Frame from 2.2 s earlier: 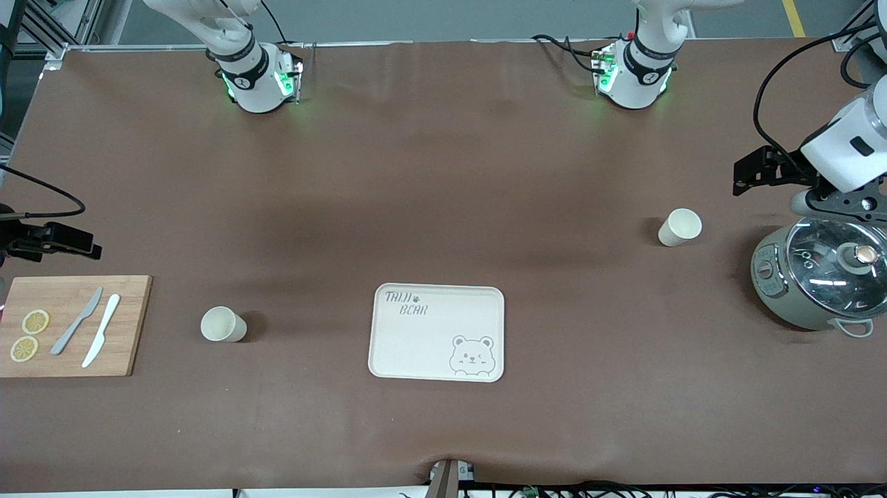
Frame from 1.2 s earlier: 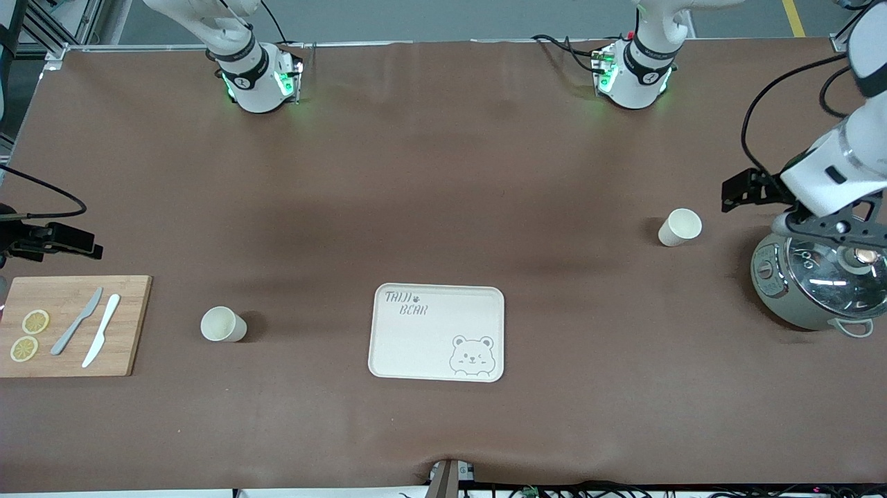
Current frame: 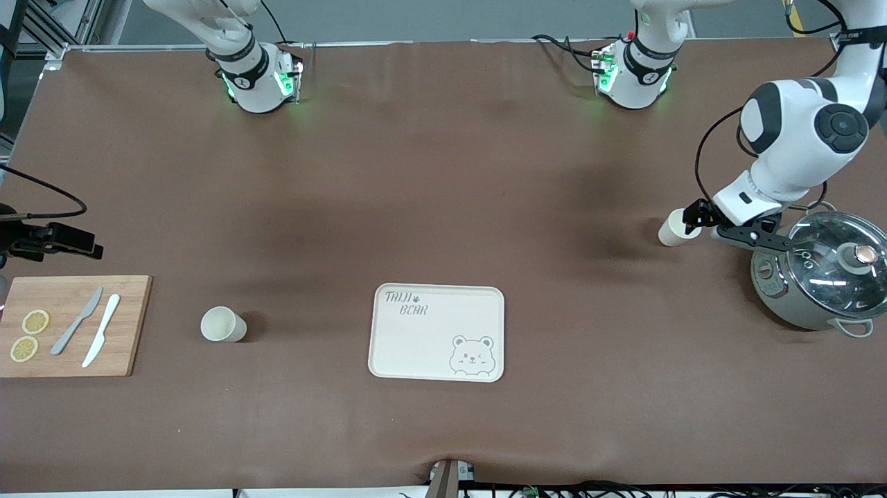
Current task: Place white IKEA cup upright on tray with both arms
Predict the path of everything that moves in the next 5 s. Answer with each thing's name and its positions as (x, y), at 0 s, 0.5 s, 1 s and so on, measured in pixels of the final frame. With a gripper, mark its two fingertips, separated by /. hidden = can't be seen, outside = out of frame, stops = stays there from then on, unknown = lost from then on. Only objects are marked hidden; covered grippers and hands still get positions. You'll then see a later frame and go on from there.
white cup: (679, 228) (679, 228) (679, 228) (679, 228) (681, 227) (685, 228) (680, 236) (653, 246) (608, 263) (554, 282) (516, 292)
robot's left gripper: (689, 232)/(731, 242) (684, 228)/(723, 237) (686, 224)/(724, 233) (686, 226)/(723, 235) (688, 227)/(717, 234) (702, 231)/(708, 232) (701, 238)/(704, 238) (674, 246)/(678, 247) (625, 263)/(629, 263) (566, 283)/(569, 282) (526, 296)/(530, 295)
robot's right gripper: (46, 256)/(100, 254) (47, 256)/(101, 254) (47, 256)/(101, 254) (47, 256)/(101, 253) (47, 256)/(101, 253) (47, 257)/(101, 254) (82, 280)/(134, 275) (126, 301)/(173, 296) (150, 315)/(193, 311) (155, 323)/(197, 317) (165, 329)/(205, 323)

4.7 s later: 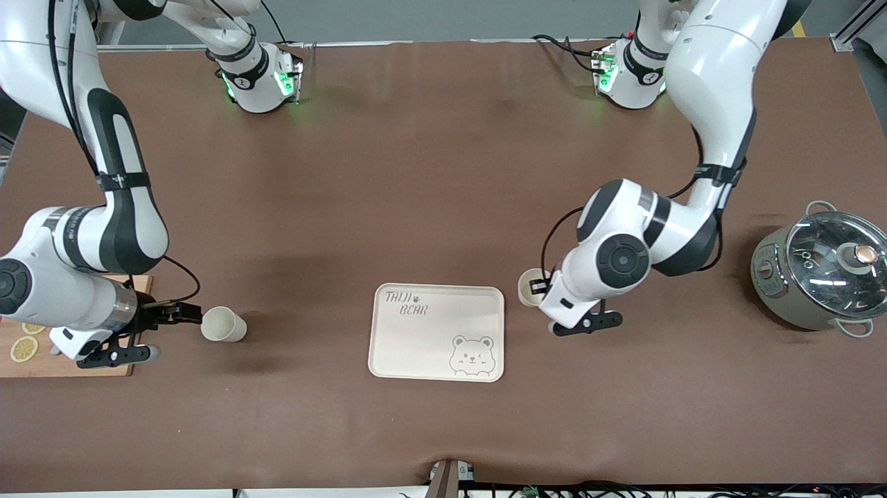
white cup: (535, 288) (505, 294) (482, 300) (476, 304) stops
white cup: (223, 325) (223, 325) (223, 325) (223, 325) (223, 325) (223, 325) (223, 325) (225, 325) (229, 325) (245, 322) (261, 320)
robot's left gripper: (549, 287)/(553, 286) (514, 297)/(518, 297) (493, 298)/(496, 297) (488, 301)/(491, 300) (485, 303)/(491, 301) (473, 302)/(505, 293) (503, 290)/(542, 281) (562, 297)/(606, 291) (657, 315)/(705, 309) (701, 286)/(753, 278) (715, 233)/(769, 229)
robot's right gripper: (159, 326)/(199, 320) (167, 331)/(207, 325) (174, 334)/(213, 328) (179, 339)/(217, 332) (182, 337)/(220, 329) (185, 336)/(222, 327) (194, 336)/(230, 327) (205, 335)/(228, 329) (220, 328)/(224, 327) (223, 328)/(224, 327) (229, 327)/(231, 326)

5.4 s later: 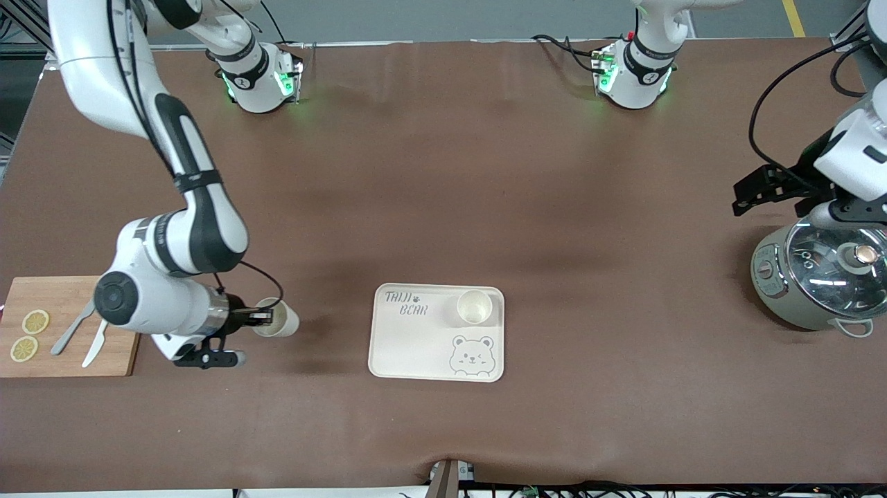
white cup: (276, 318) (325, 314) (375, 309) (406, 308) (411, 310) stops
robot's left gripper: (737, 211)/(794, 212) (771, 205)/(834, 209) (771, 206)/(834, 209) (762, 186)/(825, 187) (753, 187)/(814, 189) (755, 198)/(815, 200) (760, 200)/(819, 201) (757, 200)/(816, 202) (756, 199)/(815, 202) (757, 194)/(820, 202) (754, 189)/(816, 197)
robot's right gripper: (266, 320)/(268, 320) (328, 306)/(329, 306) (373, 303)/(374, 304) (400, 305)/(402, 306) (404, 309)/(405, 309) (400, 311)/(402, 312) (402, 312)/(404, 312) (398, 310)/(409, 314) (382, 308)/(416, 320) (380, 304)/(415, 317) (357, 278)/(398, 291)

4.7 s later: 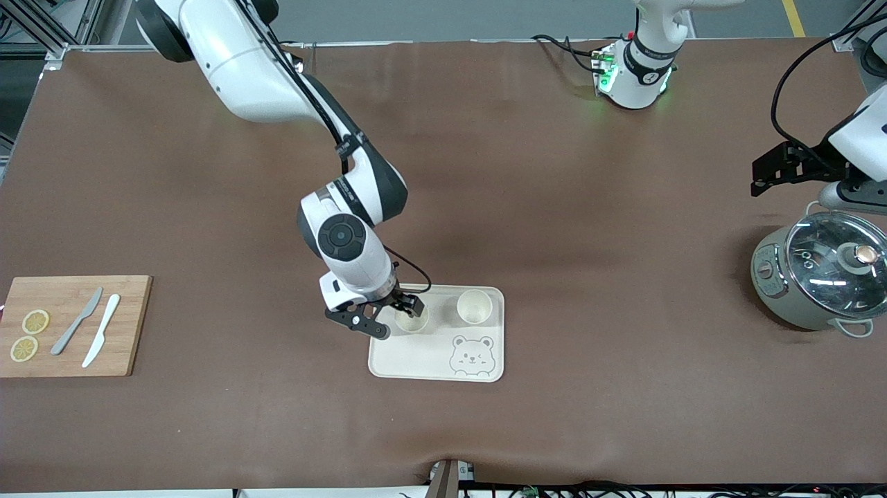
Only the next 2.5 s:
robot's right gripper: (376, 299)/(413, 311) (332, 270)/(375, 282) (208, 253)/(257, 261) (125, 256)/(175, 261) (76, 260)/(130, 263) (67, 256)/(121, 259)

